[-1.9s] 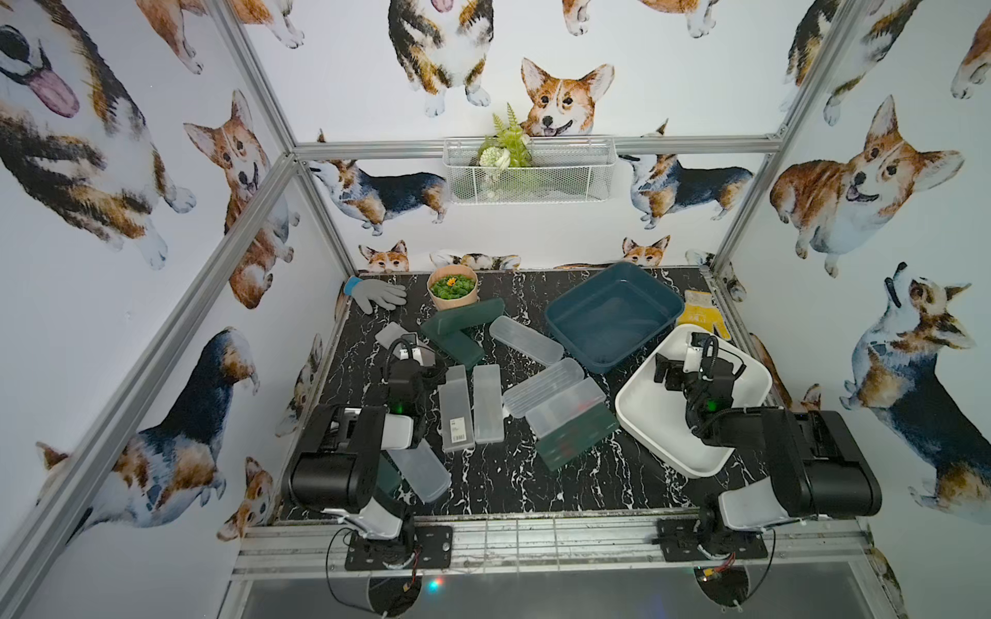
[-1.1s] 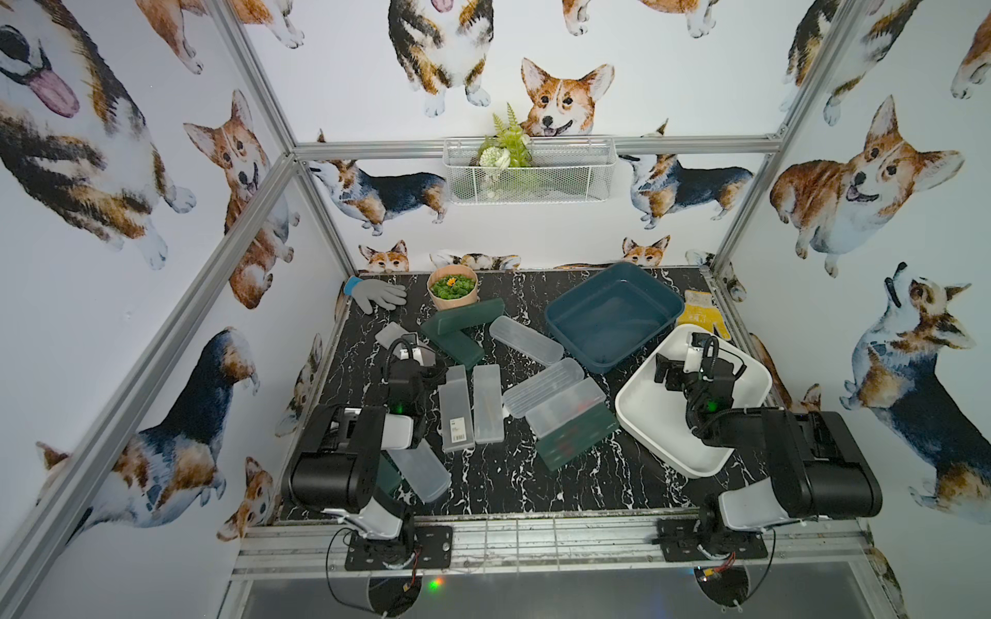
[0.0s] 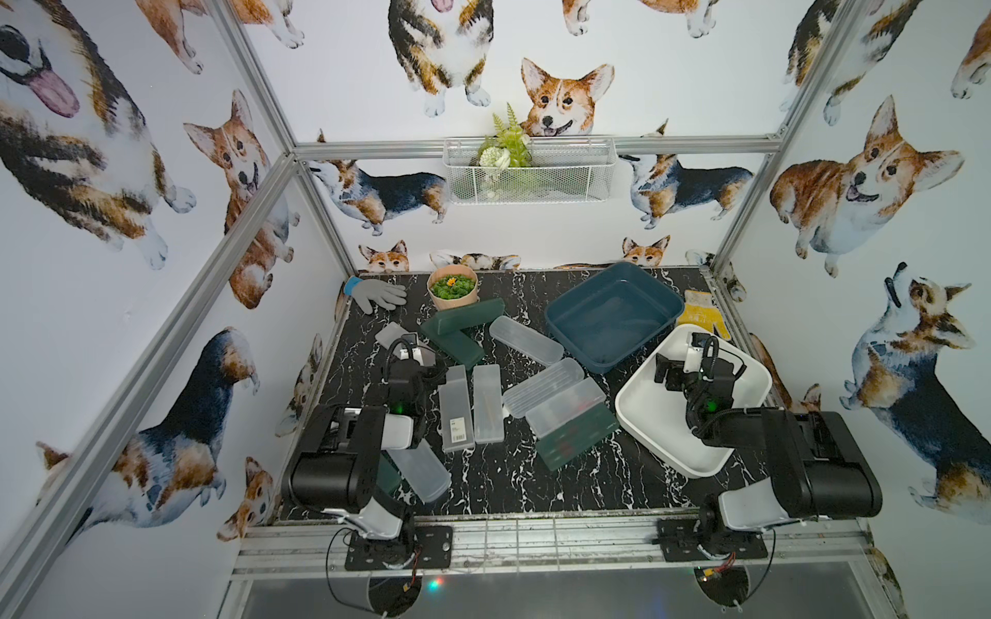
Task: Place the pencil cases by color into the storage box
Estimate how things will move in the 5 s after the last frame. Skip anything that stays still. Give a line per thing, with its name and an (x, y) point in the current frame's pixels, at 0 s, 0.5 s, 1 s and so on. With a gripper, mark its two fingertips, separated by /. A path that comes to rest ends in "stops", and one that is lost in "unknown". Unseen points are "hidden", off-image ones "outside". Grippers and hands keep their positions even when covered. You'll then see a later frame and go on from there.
robot's left gripper: (398, 357)/(435, 354) (398, 357)/(435, 354) (397, 357)/(434, 354) (396, 358)/(434, 355) (395, 357)/(432, 353) (390, 335)/(429, 329) (390, 324)/(429, 313) (418, 350)/(458, 345) (492, 376)/(527, 398) (511, 399)/(543, 428) (501, 417)/(535, 443)
robot's right gripper: (657, 355)/(693, 357) (658, 355)/(693, 356) (657, 356)/(693, 357) (658, 353)/(694, 355) (660, 341)/(698, 343) (669, 327)/(708, 332) (673, 293)/(713, 304) (628, 312)/(664, 327) (630, 326)/(664, 349) (617, 382)/(652, 405) (580, 414)/(615, 431)

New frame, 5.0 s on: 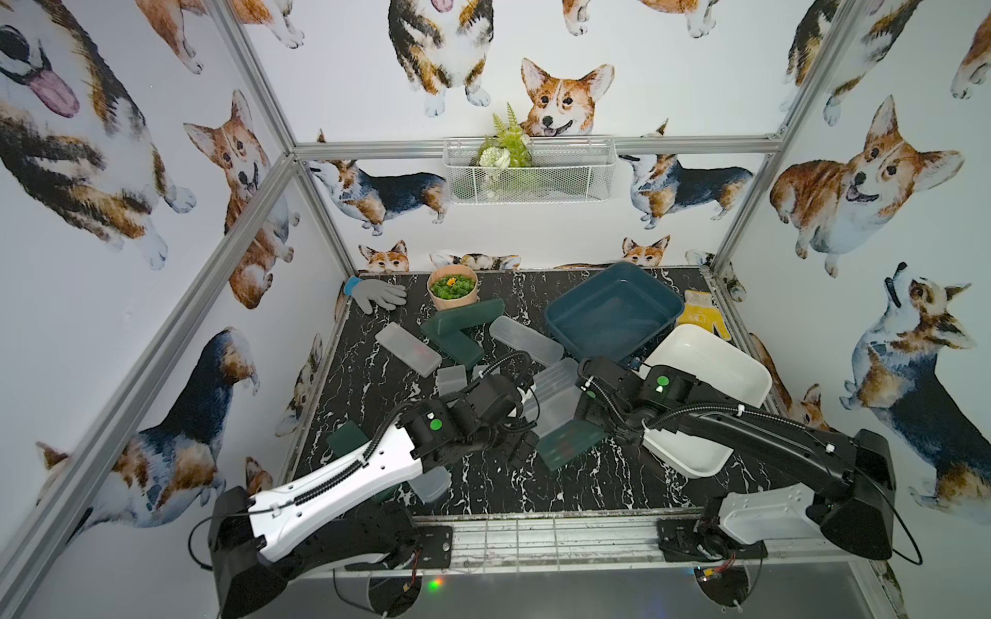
dark green pencil case: (576, 436) (576, 436) (576, 436) (576, 436) (574, 436) (572, 435) (577, 441) (577, 439) (566, 422) (556, 404) (587, 370)
robot's left gripper: (501, 417)/(535, 443) (497, 424)/(532, 449) (496, 424)/(532, 449) (497, 426)/(532, 453) (502, 426)/(536, 454) (503, 425)/(536, 454) (503, 428)/(536, 457) (502, 426)/(535, 455) (496, 420)/(532, 446) (486, 411)/(524, 433) (482, 397)/(520, 407)
robot's right gripper: (580, 414)/(615, 431) (569, 431)/(603, 449) (569, 436)/(601, 455) (571, 427)/(601, 448) (568, 422)/(598, 444) (562, 417)/(592, 439) (566, 427)/(597, 448) (570, 428)/(595, 445) (544, 409)/(570, 423) (536, 391)/(563, 403) (574, 349)/(601, 362)

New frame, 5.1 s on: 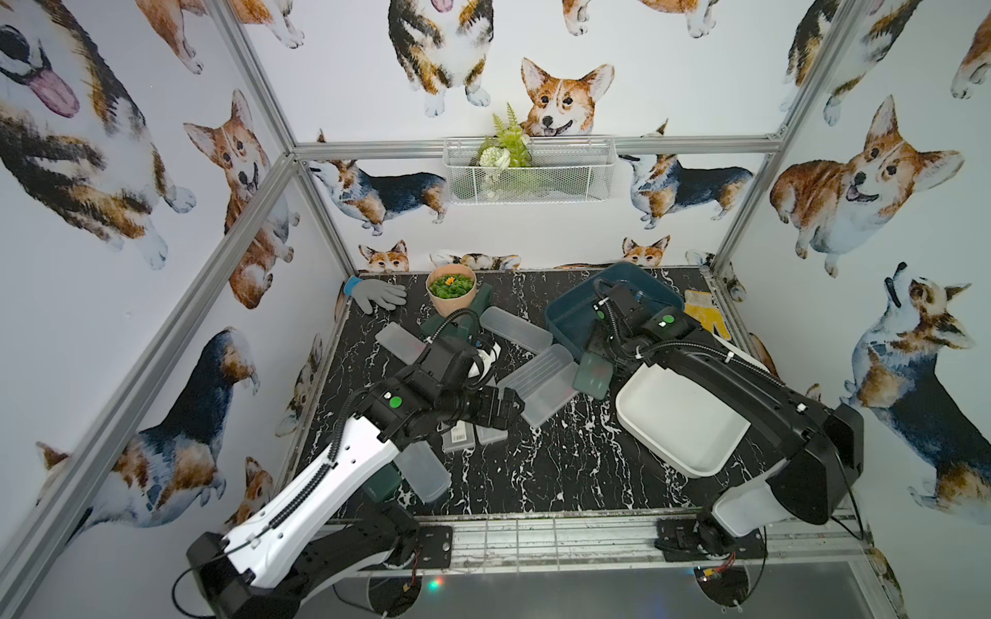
dark green pencil case: (599, 359) (678, 373) (687, 392) (679, 377) stops
robot's left gripper: (486, 397)/(524, 406) (503, 392)/(539, 406) (510, 392)/(545, 409) (520, 387)/(554, 407) (533, 368)/(568, 389) (538, 359)/(574, 378) (526, 339)/(565, 353) (450, 332)/(491, 326) (378, 398)/(416, 372) (357, 436)/(390, 401) (340, 463)/(372, 428)
robot's right gripper: (590, 340)/(617, 353) (668, 356)/(695, 375) (678, 374)/(703, 395) (667, 364)/(691, 382) (665, 359)/(687, 375) (664, 358)/(692, 376) (672, 337)/(704, 361) (576, 312)/(612, 317) (482, 367)/(512, 349) (493, 417)/(515, 391) (512, 420)/(530, 390)

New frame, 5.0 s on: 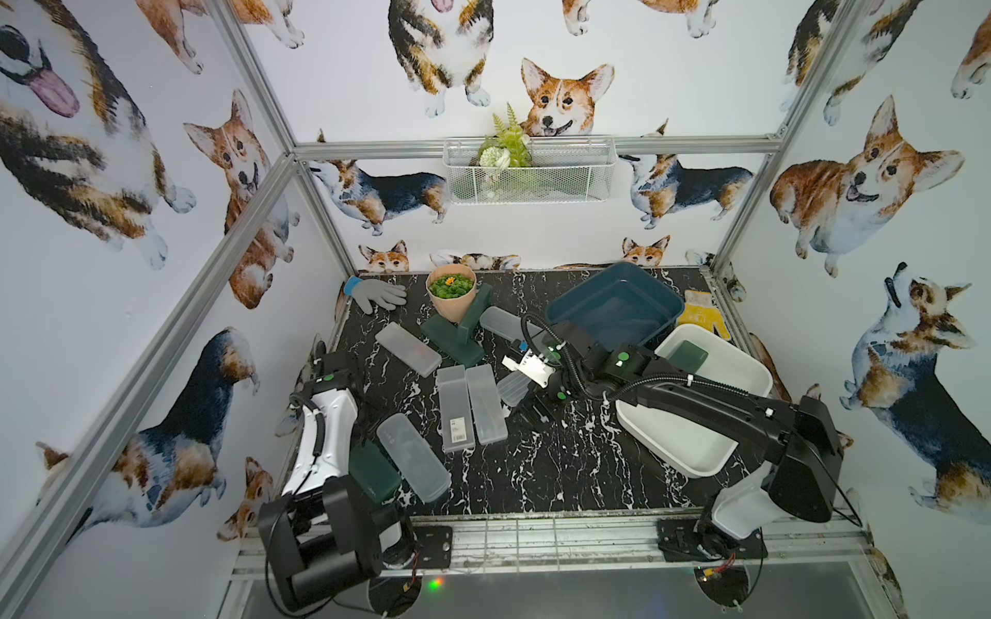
dark green pencil case: (365, 461) (365, 461) (365, 461) (367, 460) (368, 451) (362, 431) (365, 396) (400, 346) (435, 328) (460, 324) (477, 316)
robot's left gripper: (341, 460)/(373, 425) (338, 447)/(372, 417) (336, 449)/(366, 417) (337, 458)/(366, 425) (343, 452)/(365, 427) (328, 425)/(349, 401) (319, 390)/(340, 367) (361, 321)/(386, 305) (412, 302)/(437, 289) (434, 301)/(458, 286) (448, 301)/(472, 287)
robot's right gripper: (511, 420)/(529, 390) (517, 419)/(536, 391) (520, 418)/(540, 390) (520, 420)/(541, 392) (520, 421)/(542, 394) (522, 414)/(544, 389) (527, 389)/(550, 368) (536, 375)/(560, 359) (542, 352)/(570, 338) (507, 352)/(539, 333) (478, 355)/(509, 332)

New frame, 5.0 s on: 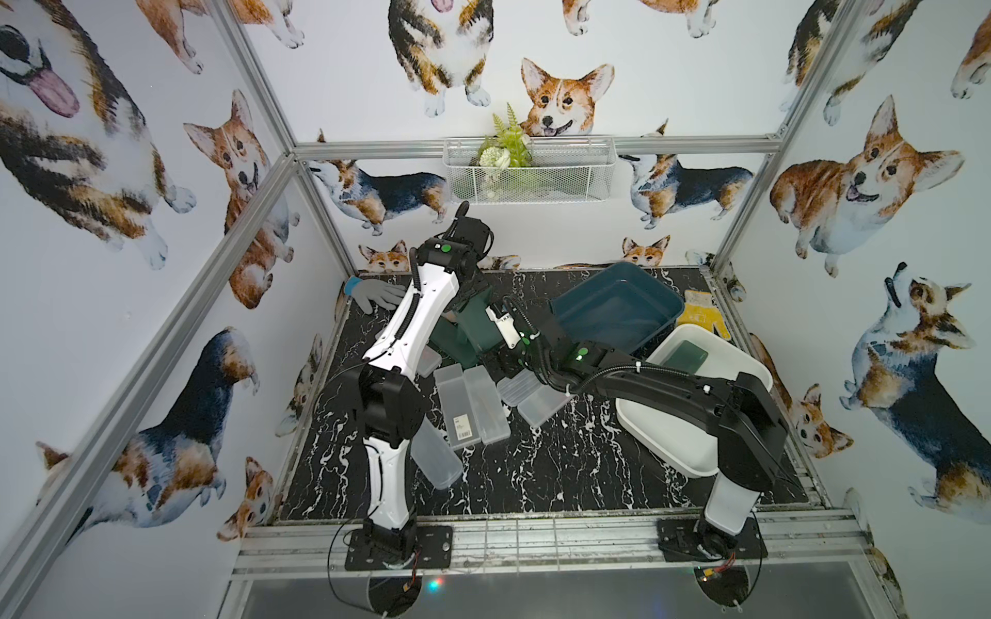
dark green pencil case: (477, 316) (478, 314) (478, 314) (478, 314) (481, 315) (498, 352) (503, 364) (503, 367) (503, 367) (503, 367) (503, 358)
robot's left gripper: (448, 301)/(472, 287) (451, 299)/(475, 285) (453, 301)/(477, 287) (453, 303)/(477, 289) (457, 303)/(480, 289) (451, 304)/(484, 285) (448, 307)/(480, 288) (441, 328)/(478, 314) (427, 356)/(468, 345) (420, 368)/(462, 357) (420, 367)/(462, 356)
robot's right gripper: (478, 355)/(509, 332) (473, 355)/(504, 333) (477, 354)/(508, 333) (475, 350)/(506, 329) (481, 350)/(506, 334) (491, 340)/(516, 326) (498, 353)/(523, 340) (490, 366)/(521, 354) stops

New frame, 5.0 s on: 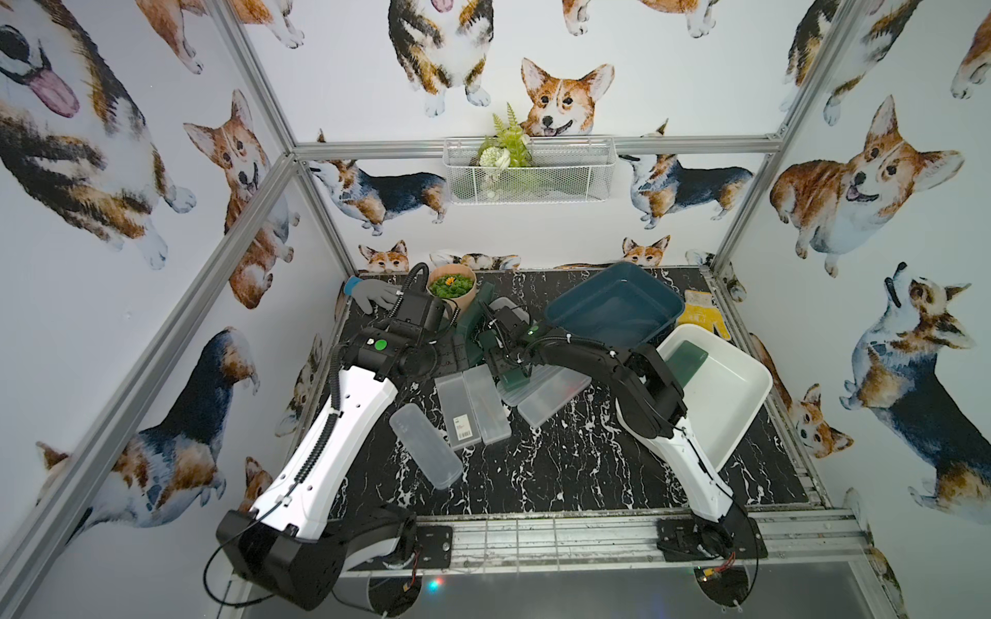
dark green pencil case: (503, 357) (520, 340) (557, 313) (657, 338) (699, 378) (706, 388) (706, 384) (706, 382) (707, 383) (701, 393) (701, 393)
robot's left gripper: (420, 367)/(462, 356) (425, 350)/(466, 340) (438, 322)/(479, 313) (503, 316)/(543, 322) (551, 338)/(587, 359) (557, 348)/(592, 371) (557, 350)/(592, 373) (555, 350)/(590, 373) (557, 348)/(592, 371) (558, 346)/(594, 368) (530, 335)/(568, 347)
robot's right gripper: (491, 365)/(515, 355) (494, 346)/(516, 338) (537, 318)/(562, 314) (653, 344)/(680, 356) (685, 374)/(710, 393) (687, 382)/(711, 403) (689, 383)/(712, 402) (690, 378)/(714, 394) (691, 380)/(715, 394) (683, 387)/(715, 405) (697, 359)/(732, 384)

